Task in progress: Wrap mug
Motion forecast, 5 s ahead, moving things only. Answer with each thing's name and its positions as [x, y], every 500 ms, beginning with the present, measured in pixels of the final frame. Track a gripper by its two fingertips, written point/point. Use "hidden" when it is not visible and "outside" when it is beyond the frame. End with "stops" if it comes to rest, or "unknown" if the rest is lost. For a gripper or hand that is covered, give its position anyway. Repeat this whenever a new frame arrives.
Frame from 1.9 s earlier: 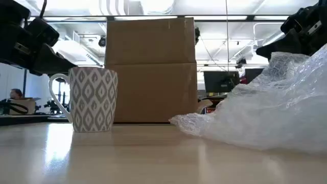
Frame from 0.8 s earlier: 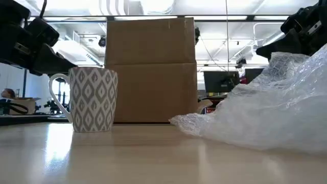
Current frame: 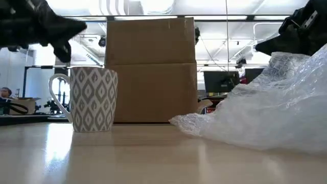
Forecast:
clear bubble wrap sheet: [273, 108] [273, 108] [273, 108] [268, 103] [262, 98] [246, 85] [242, 81] [242, 80] [241, 77] [238, 73] [236, 73]
left gripper: [86, 23]/[86, 27] [93, 12]/[94, 16] [117, 6]/[118, 9] [132, 17]/[132, 21] [147, 27]/[147, 32] [164, 8]/[163, 13] [172, 12]/[168, 23] [175, 21]/[170, 32] [177, 23]/[174, 27] [176, 17]/[174, 21] [174, 15]/[171, 19]
right gripper: [255, 47]/[256, 50] [247, 18]/[248, 23] [237, 28]/[248, 38] [234, 44]/[242, 50] [231, 61]/[236, 62] [245, 21]/[249, 21] [244, 9]/[248, 9] [241, 8]/[246, 8] [240, 7]/[245, 8] [243, 13]/[249, 14] [220, 18]/[227, 19]

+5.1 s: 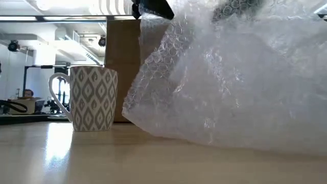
clear bubble wrap sheet: [236, 73] [231, 73] [205, 73] [184, 74] [184, 74] [184, 74] [183, 75] [182, 76] [178, 79] [174, 82] [171, 85]
left gripper: [174, 15]/[171, 19] [172, 8]/[169, 12] outside outside outside outside outside [103, 8]/[98, 10] [93, 13]/[88, 16] [80, 19]/[74, 22] [67, 25]/[62, 28]
right gripper: [214, 18]/[221, 19] [265, 40]/[270, 42] [291, 42]/[298, 50] [287, 59]/[293, 70] [266, 66]/[273, 74] [238, 54]/[248, 61] [240, 33]/[255, 46] [244, 35]/[255, 44] [248, 35]/[257, 42] [251, 34]/[259, 40] [250, 33]/[258, 38]

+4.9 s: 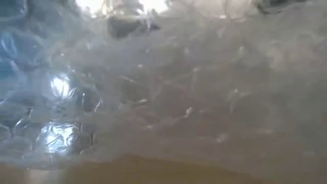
clear bubble wrap sheet: [171, 84] [170, 87] [170, 87] [170, 87] [170, 87] [170, 88] [169, 88] stops
left gripper: [69, 25]/[64, 28] [59, 25]/[54, 28] [65, 27]/[60, 30] [69, 27]/[64, 30] [71, 35]/[65, 39] [79, 34]/[73, 37] [80, 35]/[74, 38] [78, 35]/[72, 39] [78, 31]/[72, 34] [80, 26]/[74, 30] [78, 25]/[72, 29]
right gripper: [253, 33]/[261, 38] [238, 33]/[245, 38] [268, 41]/[276, 46] [281, 46]/[289, 51] [278, 44]/[285, 50] [260, 36]/[268, 42] [264, 39]/[271, 44] [275, 43]/[283, 49] [265, 37]/[272, 42] [254, 32]/[262, 37] [258, 31]/[265, 36]

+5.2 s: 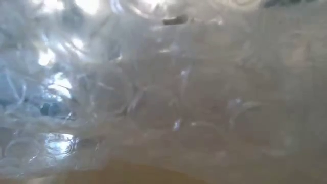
left gripper: [77, 26]/[71, 29] [90, 17]/[81, 21] [110, 21]/[85, 24] [120, 30]/[92, 33] [120, 38]/[101, 42] [114, 38]/[101, 42] [105, 33]/[97, 37] [115, 35]/[109, 38] [120, 38]/[114, 41] stops
right gripper: [261, 31]/[268, 36] [275, 34]/[283, 39] [276, 33]/[284, 38] [256, 31]/[264, 37] [226, 33]/[236, 38] [210, 31]/[219, 36] [205, 28]/[213, 33] [208, 28]/[216, 33] stops

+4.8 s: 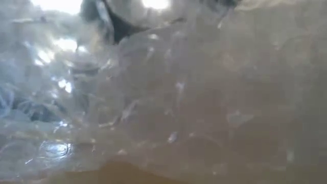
left gripper: [119, 40]/[112, 43] [120, 38]/[114, 42] [121, 39]/[115, 43] [122, 41]/[116, 44] [122, 40]/[116, 44] [121, 36]/[112, 40] [118, 35]/[106, 40] [108, 41]/[97, 46] [98, 48]/[89, 53] [99, 49]/[91, 53] [106, 46]/[98, 50]
right gripper: [204, 28]/[212, 33] [215, 28]/[222, 33] [226, 30]/[234, 36] [238, 33]/[245, 38] [251, 39]/[259, 44] [267, 41]/[275, 46] [273, 41]/[281, 46] [271, 41]/[279, 46] [269, 41]/[277, 46] [265, 40]/[273, 45] [260, 39]/[267, 44]

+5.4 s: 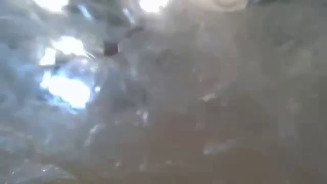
left gripper: [112, 43]/[105, 47] [117, 43]/[110, 47] [122, 43]/[115, 47] [126, 43]/[117, 47] [126, 41]/[115, 45] [127, 39]/[113, 44] [128, 38]/[110, 43] [115, 49]/[95, 49] [110, 64]/[86, 66] [107, 73]/[85, 75] [105, 78]/[84, 81]

